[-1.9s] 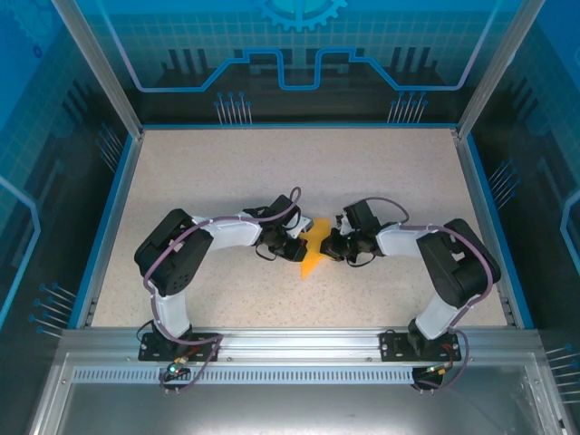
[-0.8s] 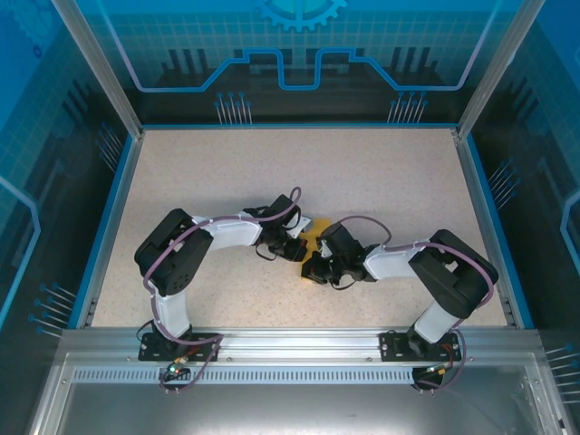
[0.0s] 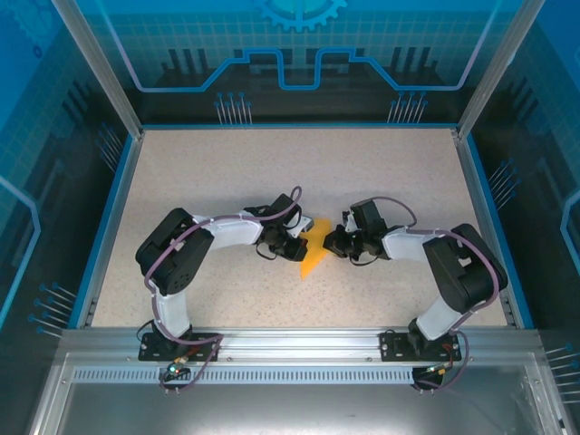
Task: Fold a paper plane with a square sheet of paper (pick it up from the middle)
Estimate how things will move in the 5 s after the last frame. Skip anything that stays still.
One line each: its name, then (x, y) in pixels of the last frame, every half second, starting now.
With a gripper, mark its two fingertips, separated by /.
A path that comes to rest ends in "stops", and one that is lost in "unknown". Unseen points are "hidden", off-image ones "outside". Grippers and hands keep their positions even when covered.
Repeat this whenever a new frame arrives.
robot's left gripper: (302, 258)/(303, 258) (302, 258)/(303, 258) (296, 245)/(304, 248) (306, 246)/(307, 247) (304, 250)/(305, 250) stops
robot's right gripper: (323, 247)/(324, 247) (326, 250)/(327, 250) (339, 241)/(345, 245) (334, 245)/(341, 250) (328, 249)/(336, 254) (321, 234)/(328, 240) (319, 228)/(328, 234) (325, 243)/(335, 248) (321, 243)/(330, 248) (317, 241)/(324, 245) (317, 246)/(321, 248)

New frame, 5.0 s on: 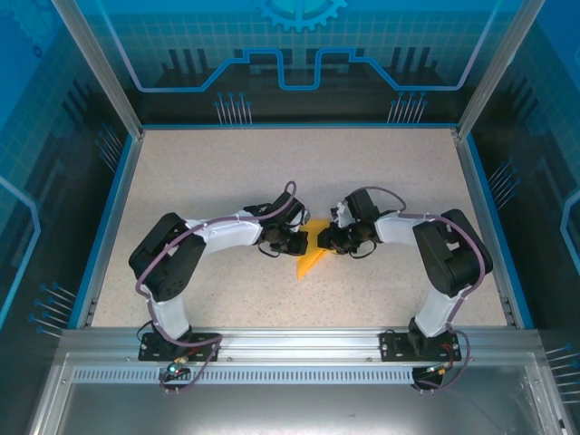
robot's left gripper: (302, 250)/(303, 251) (302, 252)/(309, 254) (300, 259)/(312, 264) (299, 258)/(313, 263) (298, 259)/(312, 264) (300, 262)/(312, 266) (299, 262)/(308, 265) stops

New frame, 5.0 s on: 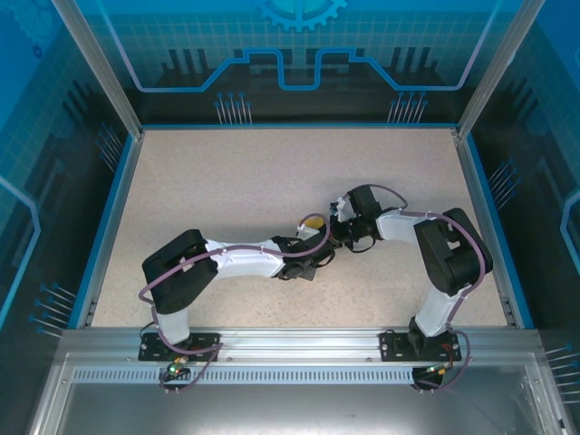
robot's right gripper: (315, 241)/(315, 241) (314, 242)/(315, 242) (317, 236)/(324, 240) (331, 228)/(338, 232) (318, 243)/(323, 246) (305, 247)/(307, 248) (299, 245)/(301, 246) (302, 246)/(304, 247) (304, 242)/(306, 243) (299, 241)/(301, 243) (300, 243)/(302, 244)

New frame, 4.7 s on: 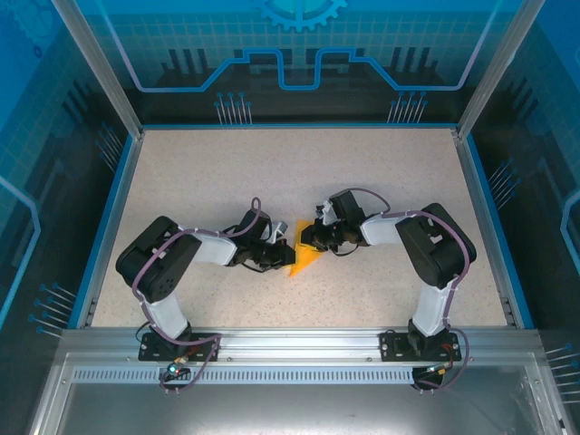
robot's right gripper: (299, 243)/(302, 244) (300, 243)/(302, 245) (300, 241)/(303, 243) (296, 236)/(298, 238) (295, 238)/(297, 240) (300, 222)/(303, 224) (294, 236)/(296, 237) (297, 241)/(299, 243) stops

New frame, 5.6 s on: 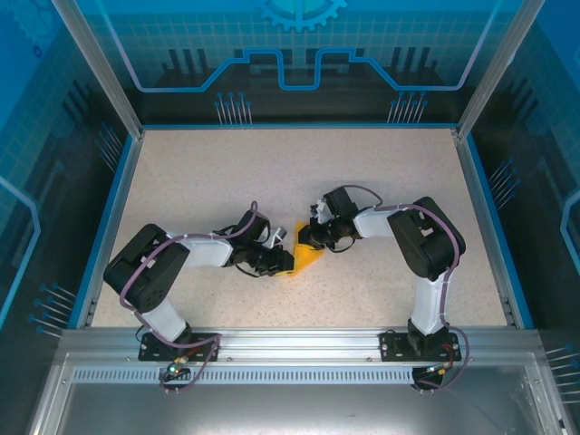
robot's left gripper: (292, 271)/(295, 270) (291, 273)/(292, 272) (291, 275)/(291, 274) (290, 276)/(292, 275) (290, 276)/(291, 276) (286, 282)/(287, 281) (278, 285)/(285, 285) (297, 259)/(298, 258) (299, 268)/(300, 268) (296, 270)/(298, 270) (294, 271)/(296, 270)

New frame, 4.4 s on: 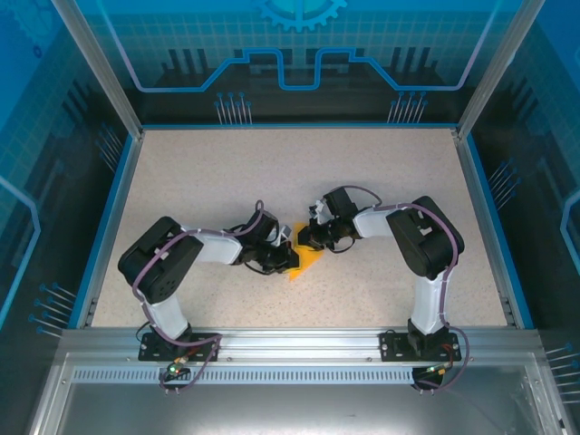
robot's left gripper: (298, 268)/(299, 268) (294, 271)/(296, 270) (292, 278)/(293, 277) (290, 280)/(292, 280) (289, 274)/(292, 273) (298, 266)/(299, 266) stops
robot's right gripper: (297, 245)/(298, 246) (297, 245)/(298, 246) (297, 246)/(298, 246) (297, 245)/(298, 246) (297, 246)/(298, 246) (297, 246)/(298, 246) (304, 233)/(306, 234) (298, 247)/(299, 248) (300, 249)/(301, 249) (310, 234)/(311, 235) (313, 227)/(314, 228)

